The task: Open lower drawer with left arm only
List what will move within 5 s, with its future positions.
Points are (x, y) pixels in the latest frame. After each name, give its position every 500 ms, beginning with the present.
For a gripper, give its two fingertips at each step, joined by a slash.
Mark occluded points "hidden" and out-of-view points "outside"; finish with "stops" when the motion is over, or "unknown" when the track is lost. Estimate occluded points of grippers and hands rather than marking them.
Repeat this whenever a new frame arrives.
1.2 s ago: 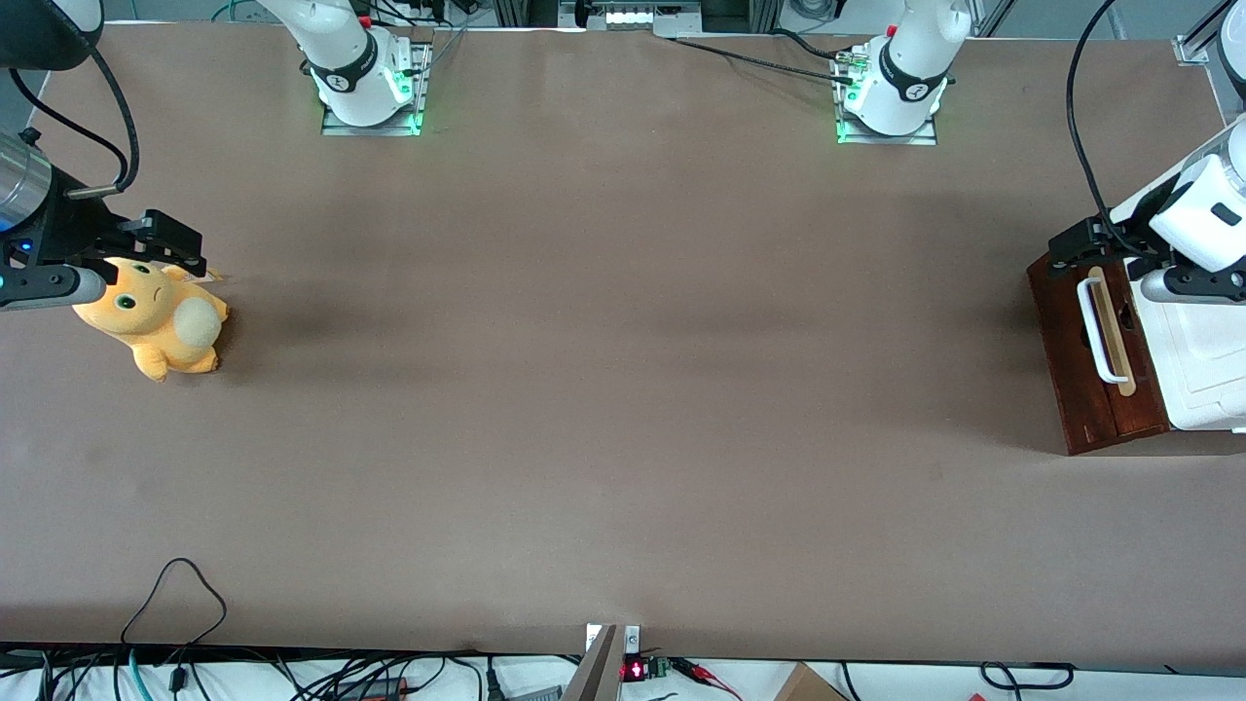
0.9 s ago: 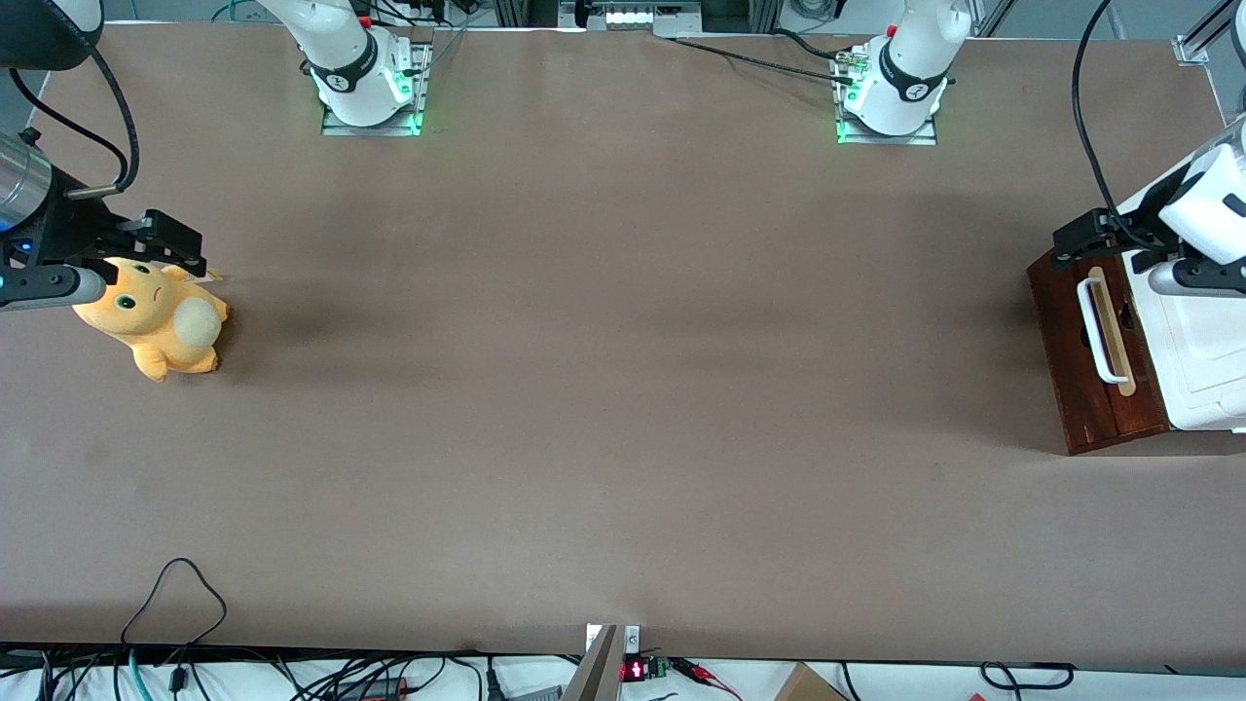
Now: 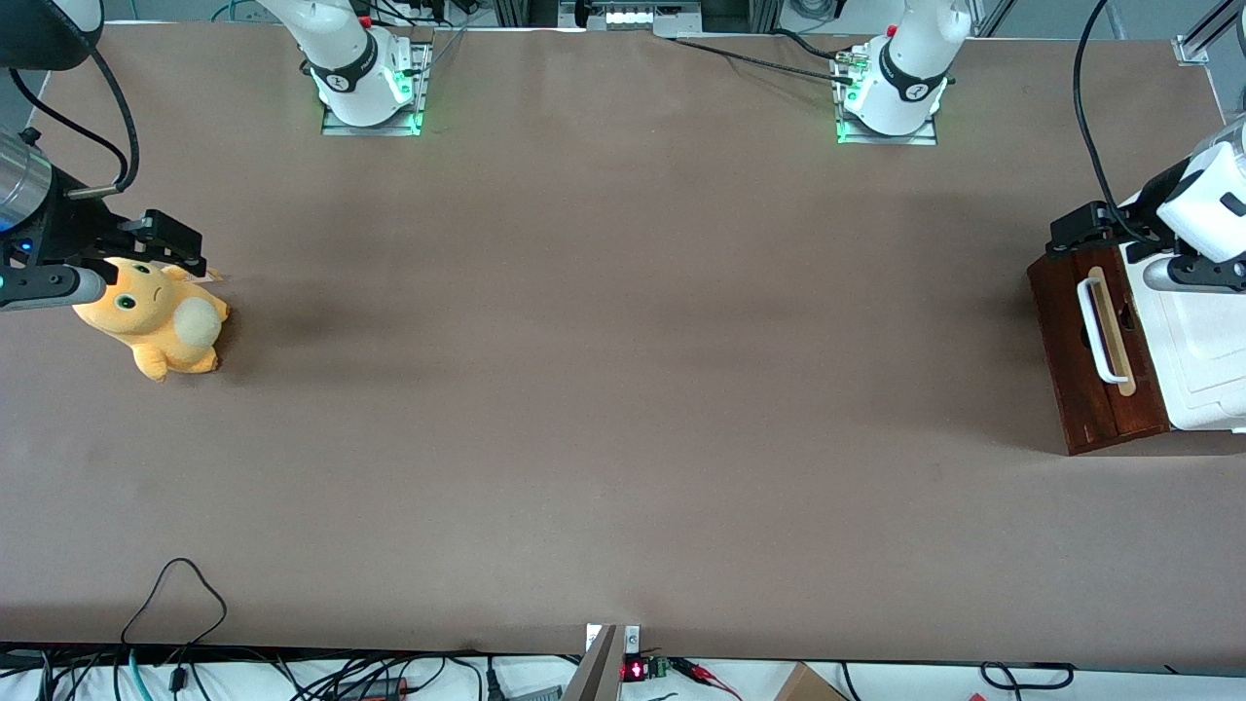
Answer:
gripper: (1051, 254)/(1126, 257) (1046, 248)/(1120, 253) (1038, 233)/(1127, 224) (1029, 264)/(1103, 236) (1030, 291)/(1083, 264) (1049, 314)/(1092, 294) (1066, 326)/(1105, 308) (1088, 338)/(1122, 322) (1099, 339)/(1119, 330) stops

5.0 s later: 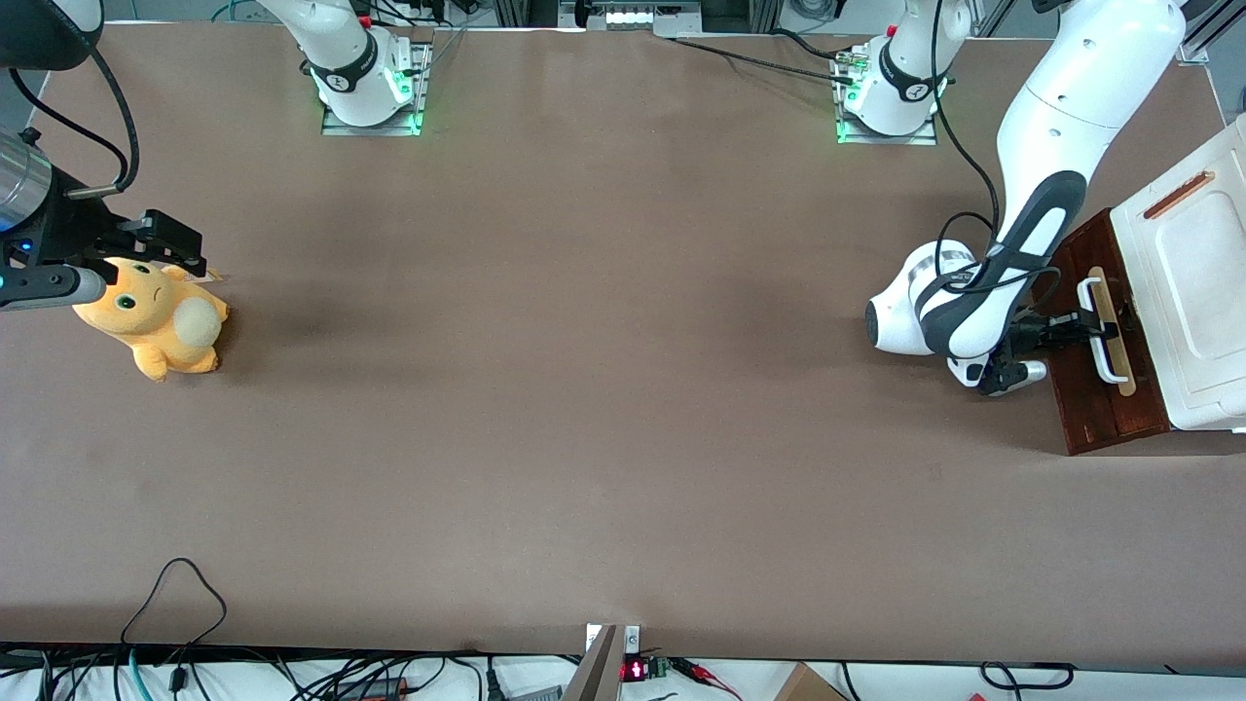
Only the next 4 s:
dark wooden drawer with white handle: (1155, 327) (1155, 327) (1155, 327) (1150, 328) (1131, 330) (1103, 331) stops
gripper: (1107, 337)/(1121, 331) (1109, 339)/(1120, 334) (1112, 339)/(1122, 335) (1113, 339)/(1121, 336) (1086, 343)/(1093, 339) (1053, 346)/(1060, 342) (1029, 359)/(1048, 350) (1006, 364)/(1050, 349) (967, 338)/(1037, 323)

